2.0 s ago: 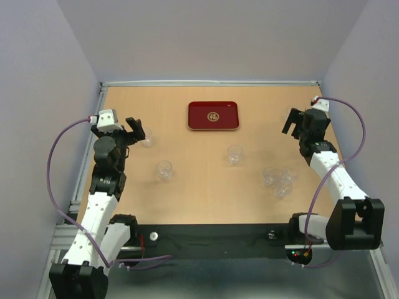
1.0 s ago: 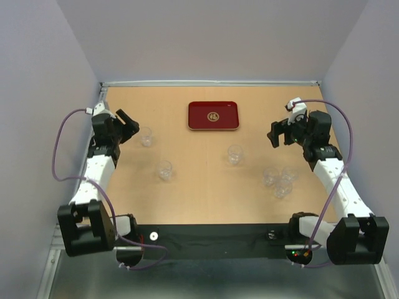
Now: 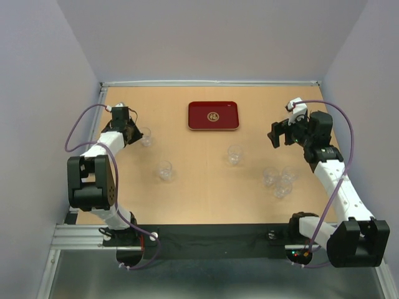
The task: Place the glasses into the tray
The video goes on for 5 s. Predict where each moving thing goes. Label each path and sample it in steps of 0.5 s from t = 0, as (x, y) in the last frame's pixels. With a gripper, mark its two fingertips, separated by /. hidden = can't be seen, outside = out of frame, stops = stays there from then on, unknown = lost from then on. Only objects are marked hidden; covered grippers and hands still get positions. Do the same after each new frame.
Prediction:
clear glass: (145, 137) (151, 130) (177, 107) (198, 103) (198, 105) (195, 103) stops
clear glass: (235, 154) (235, 154) (235, 154) (235, 154) (235, 154) (235, 154) (235, 154) (235, 154) (235, 154) (235, 154) (231, 146)
robot's left gripper: (137, 138)/(140, 136) (143, 130)/(143, 130) (171, 106)/(171, 106) (192, 101)/(192, 101) (192, 102)/(192, 102) (188, 99)/(193, 98) (181, 89)/(193, 88) (143, 99)/(165, 98) (122, 129)/(146, 128) stops
robot's right gripper: (268, 133)/(287, 124) (269, 133)/(288, 123) (269, 133)/(288, 123) (269, 133)/(289, 123) (269, 135)/(289, 125) (270, 135)/(289, 125) (268, 137)/(287, 126) (256, 148)/(269, 133) (233, 143)/(243, 132) (235, 150)/(243, 142) (239, 150)/(239, 150)

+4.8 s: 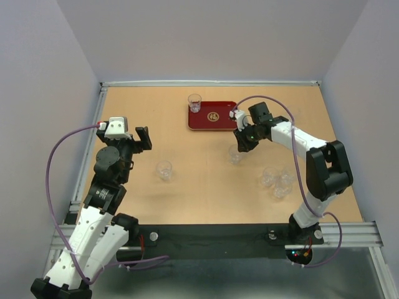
clear glass: (236, 154) (225, 134) (215, 115) (211, 107) stops
robot's left gripper: (122, 127)/(146, 127) (121, 127)/(146, 127) (120, 128)/(144, 126) (121, 128)/(145, 127) (121, 127)/(145, 126) (121, 127)/(145, 126) (124, 128)/(148, 128) (149, 136)/(167, 135) (153, 157)/(164, 149) (152, 170)/(160, 162) (158, 169)/(159, 168)
robot's right gripper: (238, 151)/(240, 149) (235, 131)/(235, 131) (220, 110)/(221, 110) (217, 105)/(217, 105) (212, 103)/(218, 102) (207, 102)/(220, 99) (209, 90)/(223, 83) (232, 130)/(245, 116) (255, 145)/(270, 134) stops

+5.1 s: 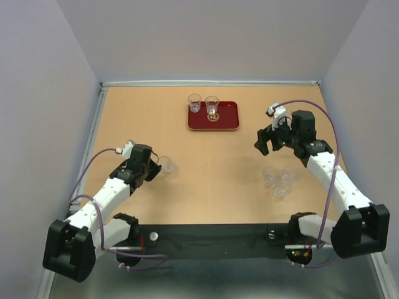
clear glass: (166, 165) (175, 144) (198, 112) stops
robot's left gripper: (159, 168)/(159, 168) (167, 146)/(167, 146) (191, 112)/(191, 112) (189, 111)/(189, 111) (188, 110)/(188, 110) (184, 110)/(191, 109) (175, 98)/(190, 97) (138, 115)/(161, 116) (127, 128)/(151, 128) stops
robot's right gripper: (255, 144)/(269, 133) (255, 144)/(270, 133) (254, 144)/(269, 132) (255, 144)/(269, 132) (255, 143)/(270, 132) (255, 143)/(271, 132) (255, 145)/(270, 133) (257, 155)/(269, 142) (266, 171)/(273, 158) (270, 177)/(273, 168) (269, 174)/(272, 167)

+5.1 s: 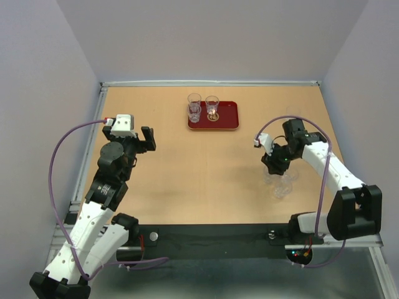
clear glass: (271, 175) (271, 174) (270, 175) (263, 164) (244, 123) (232, 107) (227, 103) (223, 104) stops
robot's right gripper: (269, 173)/(272, 165) (271, 171)/(274, 163) (271, 170)/(274, 165) (266, 164)/(267, 163) (249, 119)/(250, 119) (237, 105)/(238, 105) (232, 103)/(233, 103) (227, 103)/(229, 103) (224, 102)/(230, 101) (227, 99)/(238, 93) (265, 114)/(277, 109)

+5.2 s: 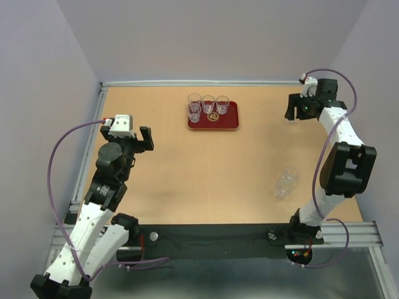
clear glass: (292, 115) (291, 114) (290, 113) (290, 113) (289, 112) (264, 109) (236, 110) (233, 111) stops
robot's left gripper: (125, 127)/(149, 128) (125, 127)/(149, 128) (125, 127)/(149, 128) (125, 127)/(149, 128) (125, 127)/(149, 128) (125, 127)/(149, 128) (125, 127)/(149, 128) (125, 127)/(149, 128) (125, 127)/(149, 128) (126, 126)/(151, 128) (165, 128)/(182, 134)
robot's right gripper: (285, 116)/(298, 114) (299, 116)/(308, 118) (297, 112)/(306, 114) (295, 110)/(301, 113) (296, 113)/(296, 114) (265, 107)/(266, 107) (240, 106)/(241, 106) (238, 109)/(239, 108) (234, 103)/(240, 100) (238, 103)/(246, 98) (257, 130)/(267, 123)

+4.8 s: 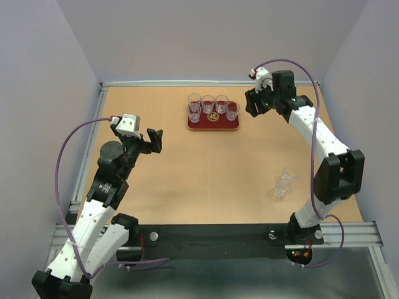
clear glass: (283, 189) (283, 189) (283, 189) (283, 188) (277, 185) (251, 168) (216, 126) (212, 117) stops
robot's left gripper: (139, 125)/(162, 130) (210, 153)/(223, 159) (265, 175)/(279, 180) (275, 180)/(285, 184) (275, 181)/(275, 181) (240, 158)/(240, 158) (209, 120)/(210, 120) (204, 110)/(204, 110) (205, 112)/(206, 112) stops
robot's right gripper: (246, 109)/(256, 103) (275, 136)/(286, 132) (280, 136)/(293, 133) stops

